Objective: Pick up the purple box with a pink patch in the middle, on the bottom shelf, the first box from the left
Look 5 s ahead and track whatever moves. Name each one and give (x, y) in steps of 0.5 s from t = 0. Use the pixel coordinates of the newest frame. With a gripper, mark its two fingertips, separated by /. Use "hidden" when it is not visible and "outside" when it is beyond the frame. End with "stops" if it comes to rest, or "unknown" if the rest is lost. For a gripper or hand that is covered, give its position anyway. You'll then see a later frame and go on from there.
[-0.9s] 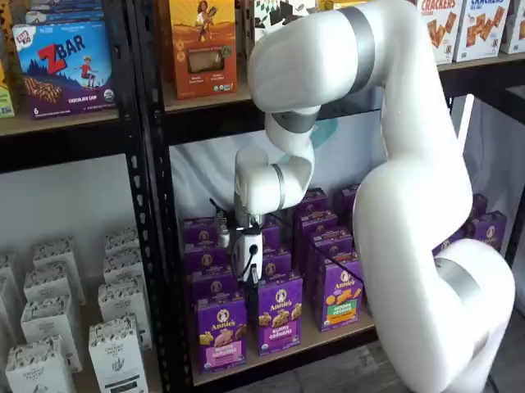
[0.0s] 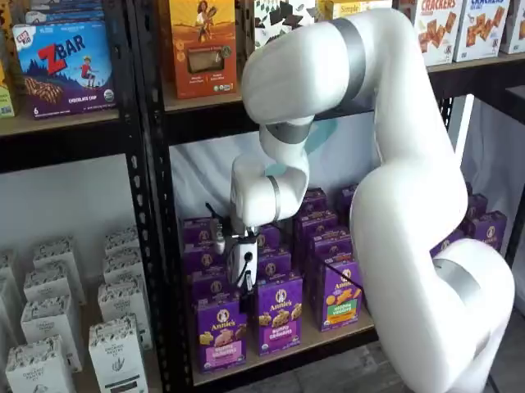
white gripper with black fingers: (245, 312)/(240, 296) (241, 314)/(236, 298) (238, 317)/(233, 300) (237, 320)/(232, 304) (236, 323)/(231, 308) (234, 326)/(229, 311) (234, 328)/(229, 312) (233, 328)/(229, 313) (232, 328)/(229, 315) stops

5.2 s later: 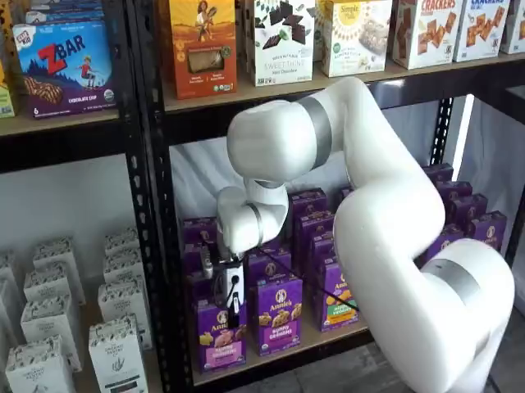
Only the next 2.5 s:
purple box with pink patch: (221, 334) (224, 336) (228, 338) (233, 340) (242, 333) (256, 322)
white gripper with black fingers: (233, 327)/(231, 318) (236, 327)/(234, 319) (239, 328)/(236, 320) (244, 328)/(242, 319) (253, 320)/(251, 311) (268, 310)/(265, 302)

